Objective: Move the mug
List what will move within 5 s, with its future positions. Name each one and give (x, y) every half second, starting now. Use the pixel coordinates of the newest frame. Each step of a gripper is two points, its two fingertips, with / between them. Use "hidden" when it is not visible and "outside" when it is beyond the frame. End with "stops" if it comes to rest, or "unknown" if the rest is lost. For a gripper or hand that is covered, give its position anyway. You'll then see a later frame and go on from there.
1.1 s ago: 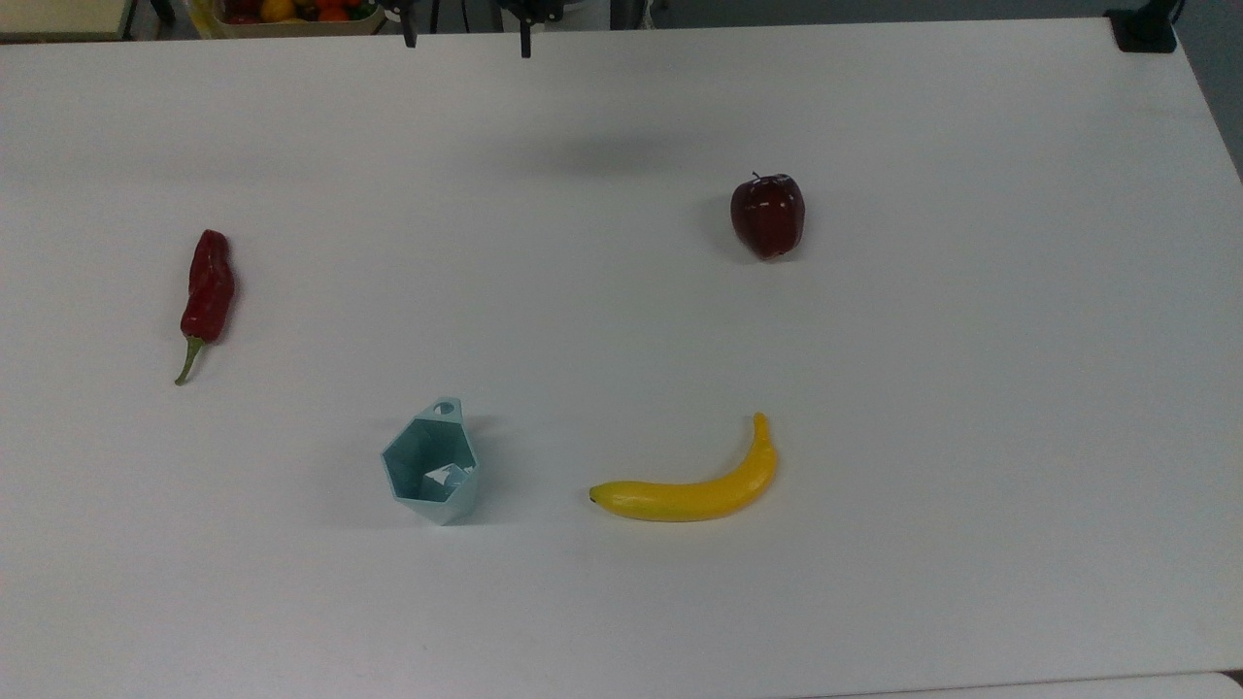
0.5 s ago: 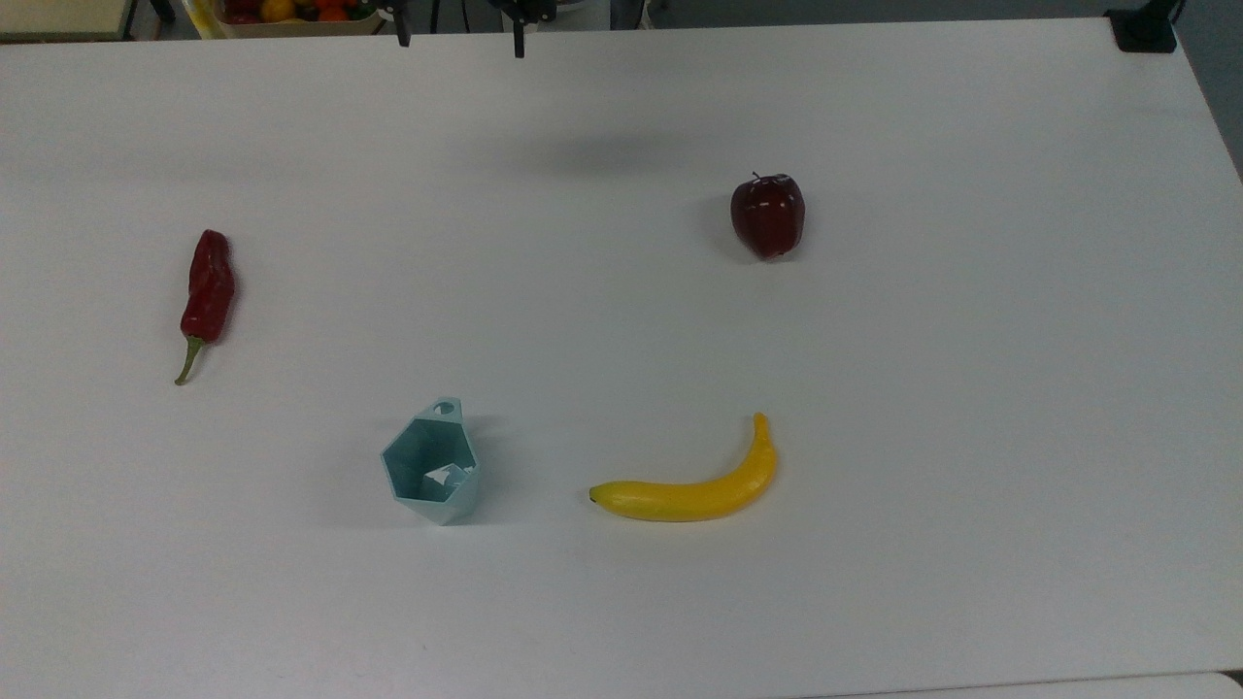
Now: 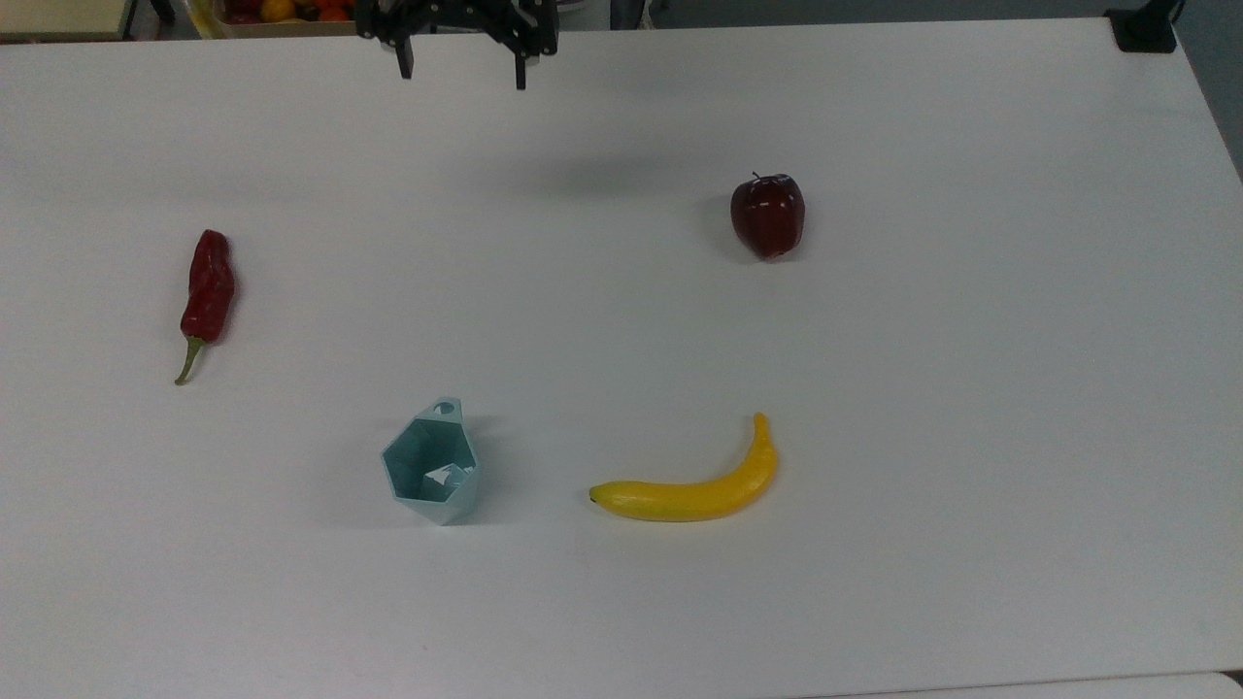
light blue hexagonal mug: (433, 464) (433, 464) (433, 464) (433, 464) (433, 464) (433, 464) (433, 464) (430, 466) (419, 464) (407, 415) (409, 307)
gripper: (412, 76)/(515, 85) (404, 217)/(507, 225) (420, 355)/(516, 363) (421, 411)/(513, 420) (413, 416)/(495, 428) (430, 422)/(490, 436) (440, 428)/(480, 437) (438, 433)/(465, 439) (436, 434)/(458, 439) (419, 387)/(442, 392) (420, 270)/(444, 275)

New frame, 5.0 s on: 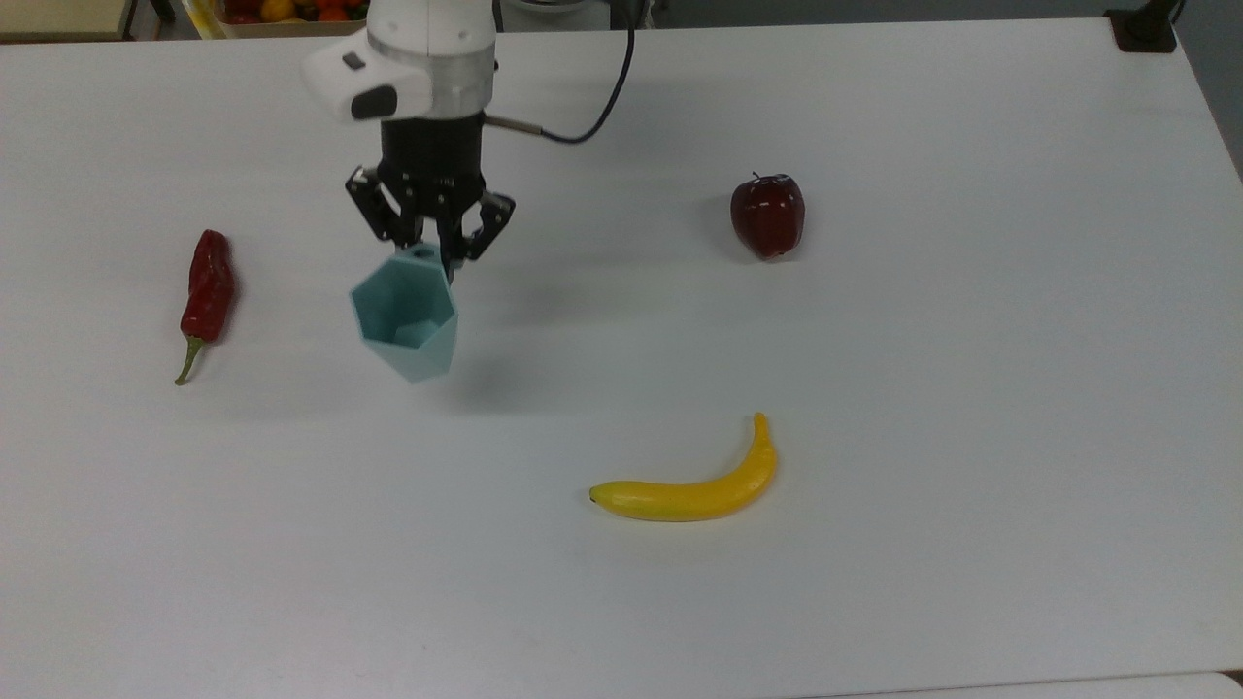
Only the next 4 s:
light blue hexagonal mug: (406, 315) (449, 227) (503, 207) (528, 218) (536, 247) stops
gripper: (419, 279)/(443, 284) (452, 189)/(474, 192) (495, 177)/(516, 178) (513, 191)/(534, 191) (520, 217)/(540, 216) (500, 198)/(561, 199) (466, 149)/(557, 156) (449, 65)/(554, 71) (428, 23)/(536, 29)

